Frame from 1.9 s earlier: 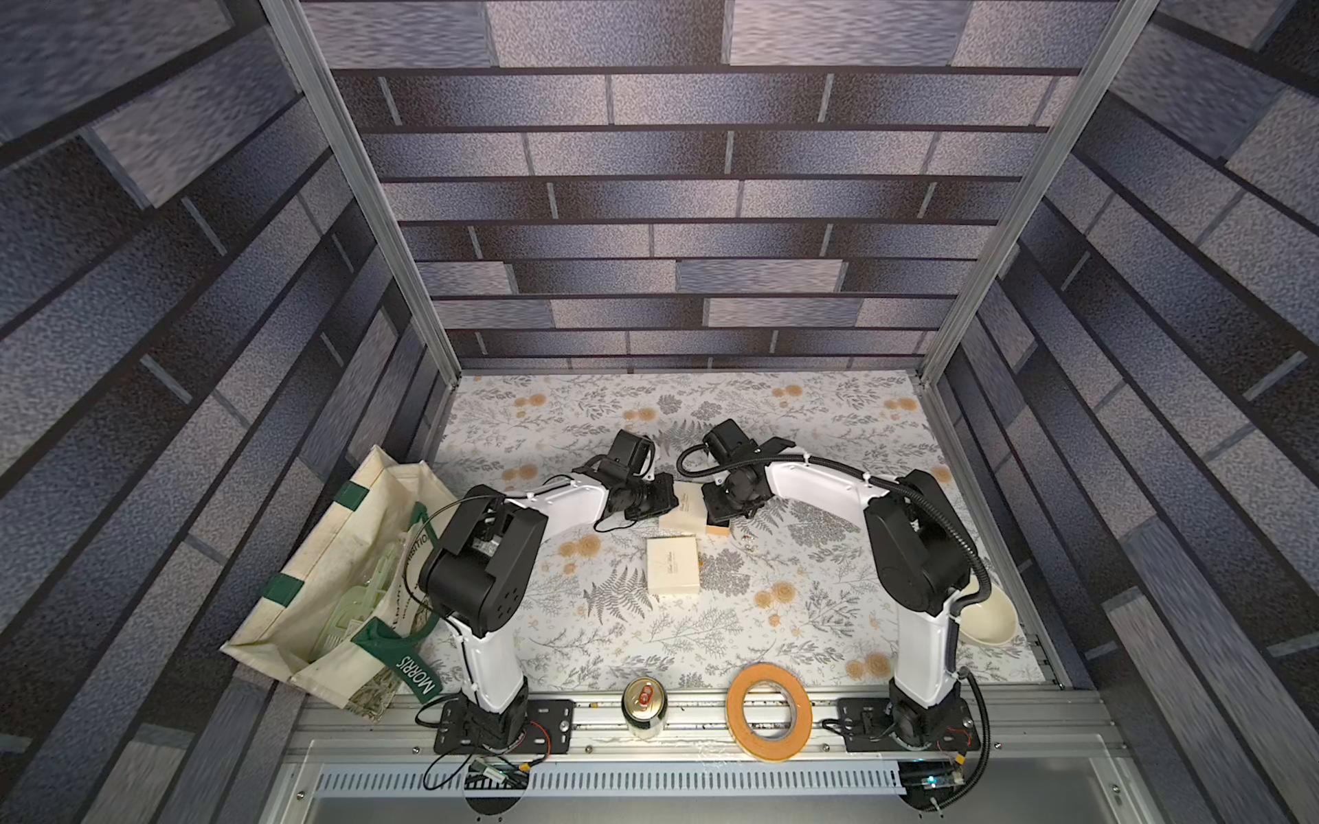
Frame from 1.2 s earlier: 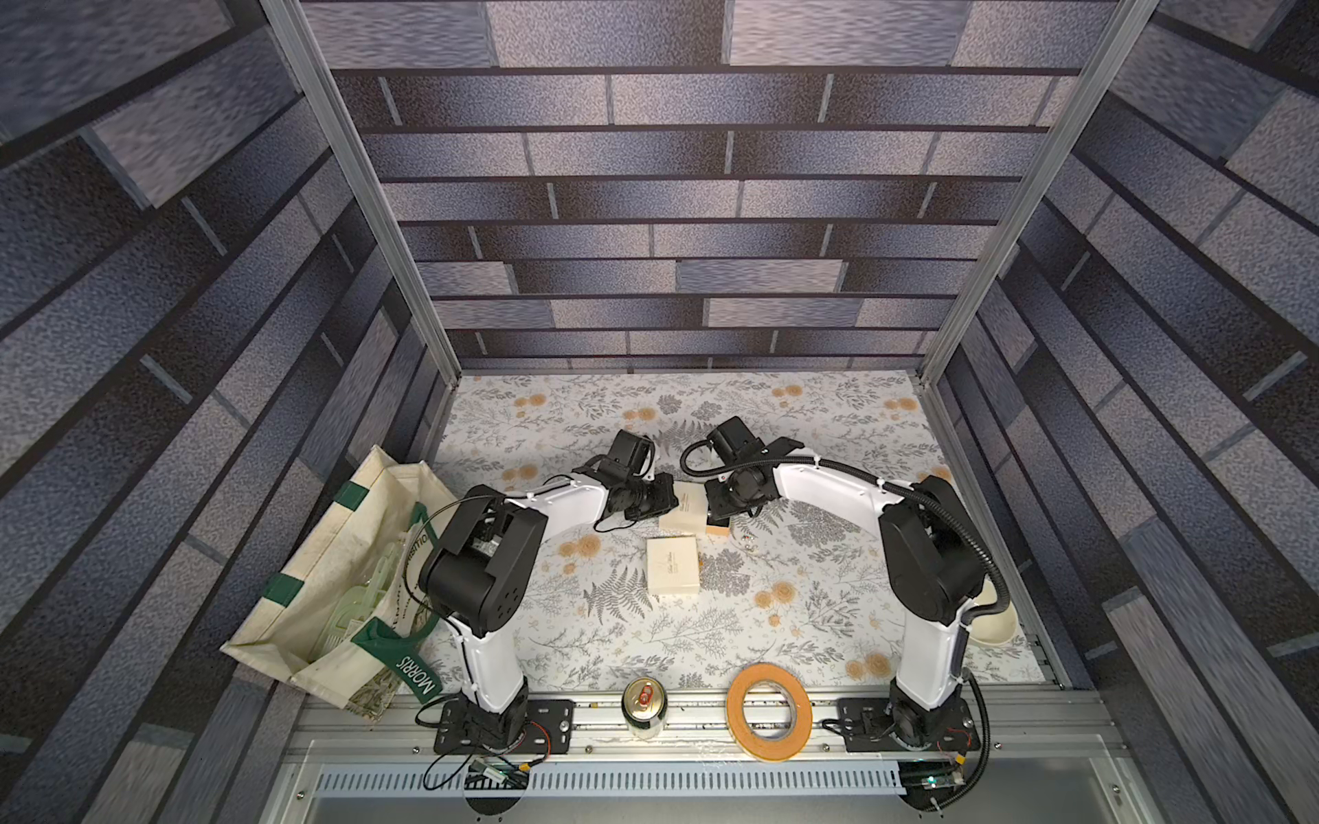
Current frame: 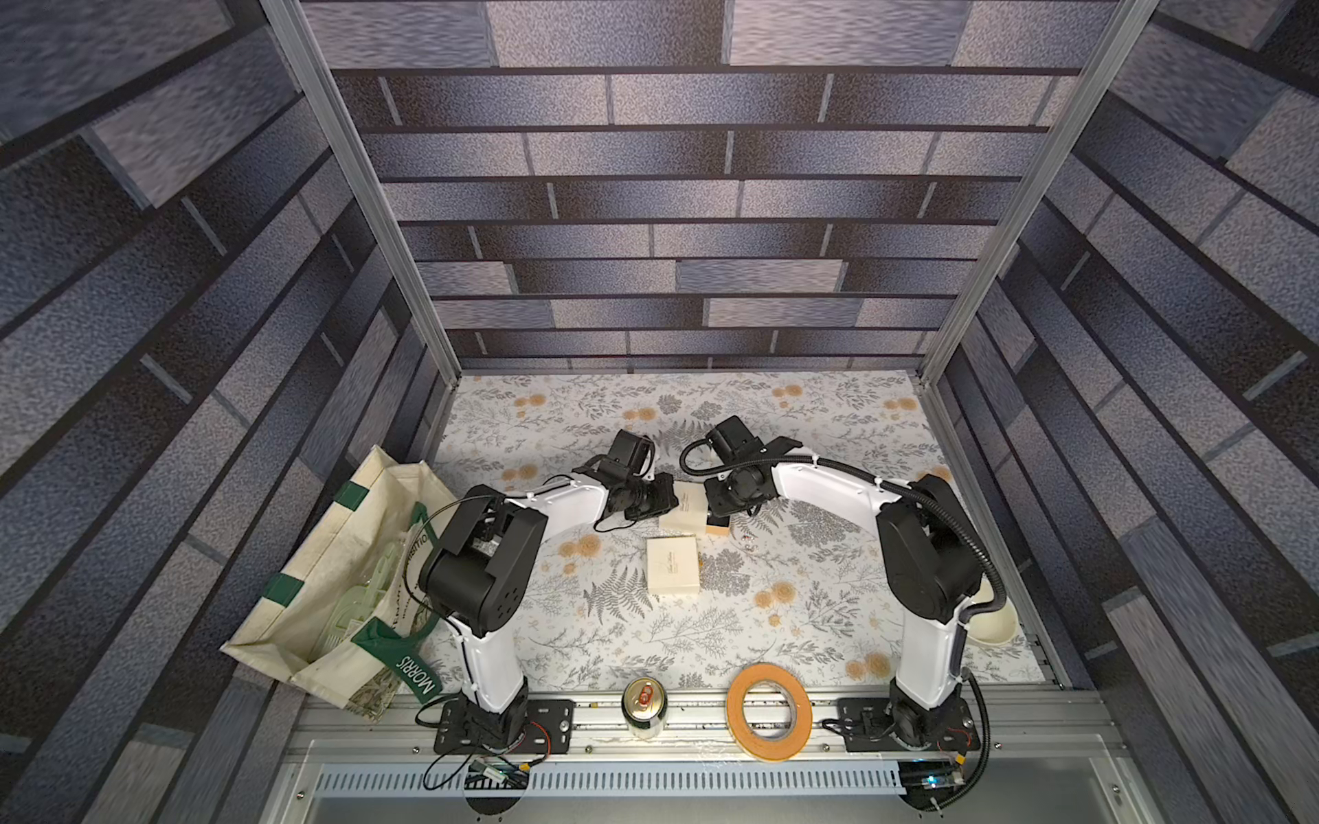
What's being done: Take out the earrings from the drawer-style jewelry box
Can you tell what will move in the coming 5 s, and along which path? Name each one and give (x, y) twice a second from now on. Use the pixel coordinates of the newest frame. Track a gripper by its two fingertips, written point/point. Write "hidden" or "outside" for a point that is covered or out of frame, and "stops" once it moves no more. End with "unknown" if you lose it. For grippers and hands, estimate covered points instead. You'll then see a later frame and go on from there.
right gripper: (715, 515)/(711, 511) (713, 515)/(709, 511) (713, 515)/(709, 511) (713, 515)/(709, 511) (713, 515)/(709, 511) (713, 515)/(709, 511) (713, 515)/(709, 513) (713, 515)/(709, 513) (713, 513)/(709, 511) (723, 516)/(719, 514) (742, 524)/(738, 522)

